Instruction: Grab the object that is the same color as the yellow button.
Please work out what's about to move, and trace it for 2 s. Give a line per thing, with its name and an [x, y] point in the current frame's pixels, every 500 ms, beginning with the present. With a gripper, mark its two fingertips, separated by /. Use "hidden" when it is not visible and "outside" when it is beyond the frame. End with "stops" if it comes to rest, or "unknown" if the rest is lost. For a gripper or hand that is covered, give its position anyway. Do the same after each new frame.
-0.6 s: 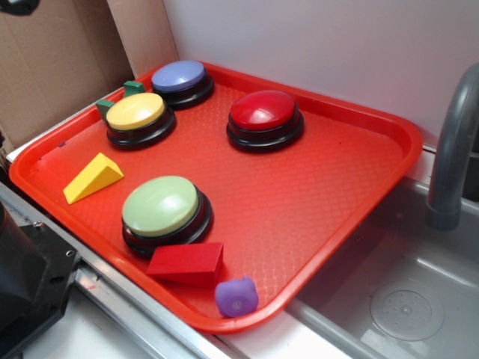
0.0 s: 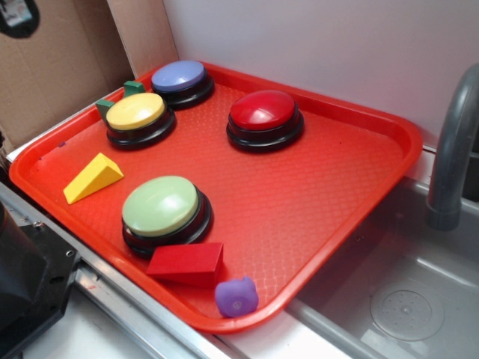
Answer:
robot's right gripper: outside/[27, 30] [22, 64]/[50, 83] [63, 122]/[87, 140] [95, 159]/[117, 180] [102, 170]/[122, 188]

